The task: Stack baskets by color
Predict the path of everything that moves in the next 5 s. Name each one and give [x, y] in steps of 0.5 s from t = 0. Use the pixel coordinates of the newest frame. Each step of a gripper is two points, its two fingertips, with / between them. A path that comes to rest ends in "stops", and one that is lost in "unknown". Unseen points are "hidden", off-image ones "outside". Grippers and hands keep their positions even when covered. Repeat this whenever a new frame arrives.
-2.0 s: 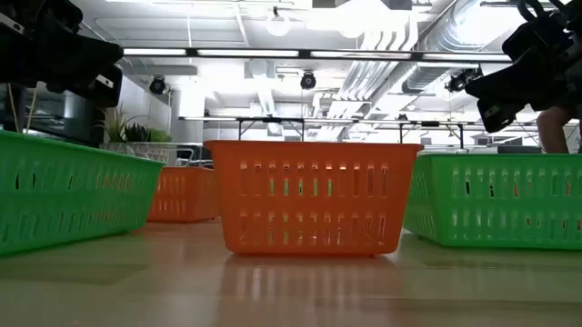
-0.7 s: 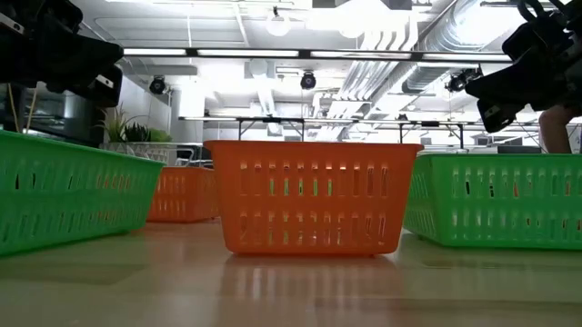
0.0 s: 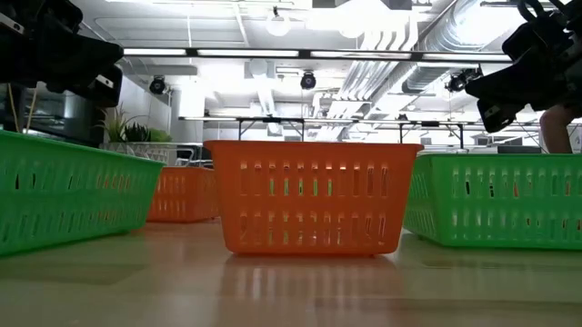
robot's right gripper: [466, 90]/[466, 90] [466, 90]/[466, 90] [466, 90]/[466, 90] [466, 90]/[466, 90] [466, 90]/[466, 90] [466, 90]/[466, 91] [466, 90]/[466, 90] [466, 90]/[466, 90] [463, 64]/[463, 64] outside outside

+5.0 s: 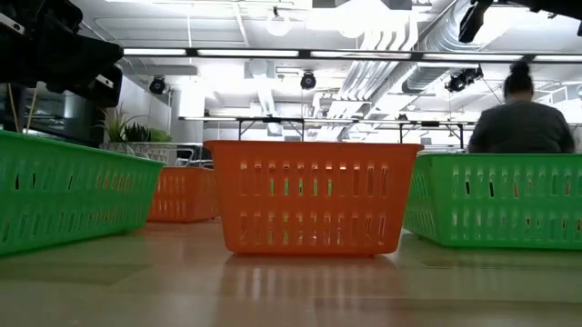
robot's right gripper: outside outside [407, 8]/[406, 9] [414, 11]/[412, 31] [413, 12]/[411, 34] [410, 28]/[409, 49] [512, 57]/[513, 81] [519, 121]/[538, 128] [519, 145]/[538, 147] [517, 167]/[539, 165] [530, 196]/[553, 195]

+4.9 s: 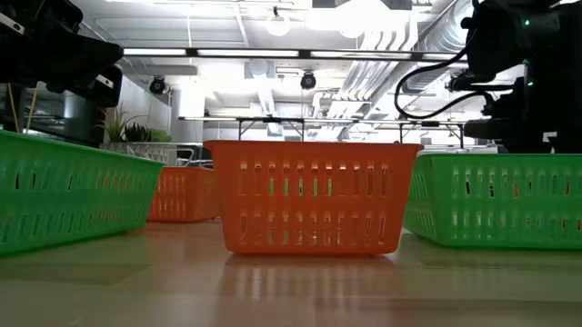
orange plastic basket: [313, 197] [313, 197] [313, 197] [313, 197] [329, 197] [356, 196] [364, 197] [383, 198] [409, 199] stops
orange plastic basket: hidden hidden [517, 127] [424, 60] [381, 60] [373, 105] [367, 124] [379, 133] [403, 133] stops
green plastic basket: [498, 200] [498, 200] [498, 200] [498, 200] [505, 200] [516, 200] [517, 200] [519, 200] stops
robot's right gripper: [530, 196]/[556, 195] [534, 190]/[536, 190] [468, 117]/[468, 117] [378, 9]/[378, 9] [282, 26]/[282, 26] [289, 98]/[289, 98] [285, 103]/[299, 106] [304, 89]/[337, 96] [307, 39]/[329, 50] [350, 9]/[351, 9] outside

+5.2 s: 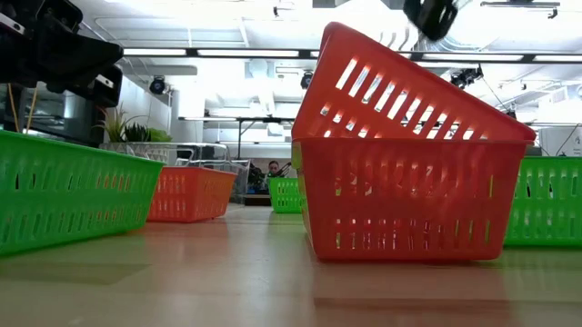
orange plastic basket: [403, 133] [403, 133] [410, 137] [406, 183] stops
robot's left gripper: [120, 51]/[120, 51] [120, 51]/[120, 51] [120, 51]/[120, 51] [120, 51]/[120, 51] [120, 51]/[120, 51] [121, 52]/[121, 52] [123, 52]/[123, 52] [126, 11]/[126, 11] [149, 8]/[149, 7] [169, 50]/[155, 22] [170, 149]/[150, 144]
robot's right gripper: outside [314, 31]/[314, 31] [303, 96]/[303, 96] [284, 35]/[284, 35] outside [460, 19]/[460, 19] outside outside outside outside outside

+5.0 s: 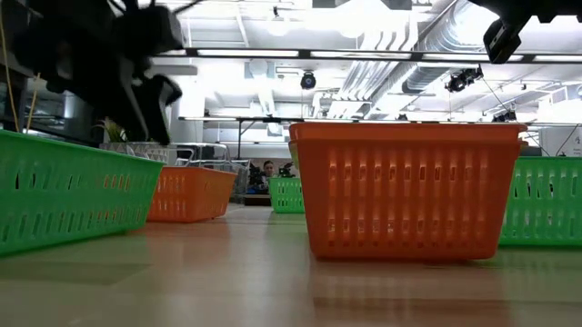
orange plastic basket: [406, 199] [406, 199] [406, 199] [406, 199] [406, 199] [397, 199] [381, 198] [378, 198] stops
orange plastic basket: [406, 183] [406, 183] [406, 183] [406, 183] [406, 183] [398, 182] [382, 182] [379, 182] stops
orange plastic basket: [167, 193] [167, 193] [215, 124] [262, 54] [321, 33] [373, 61] [390, 70] [384, 101] [379, 132] [376, 155] [376, 167]
robot's left gripper: [170, 149]/[150, 144] [151, 194]/[131, 198] [131, 192]/[130, 192] [179, 57]/[179, 57] [280, 55]/[280, 55] [286, 126]/[286, 126] [309, 135]/[309, 135] [283, 145]/[283, 146] [294, 141]/[289, 143] [309, 116]/[277, 125] outside

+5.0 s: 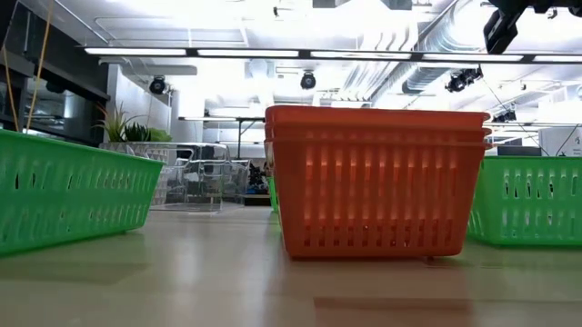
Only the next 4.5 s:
robot's right gripper: outside outside outside outside outside outside outside [339, 22]/[339, 22] [320, 142]/[319, 143] [316, 185]/[315, 181]

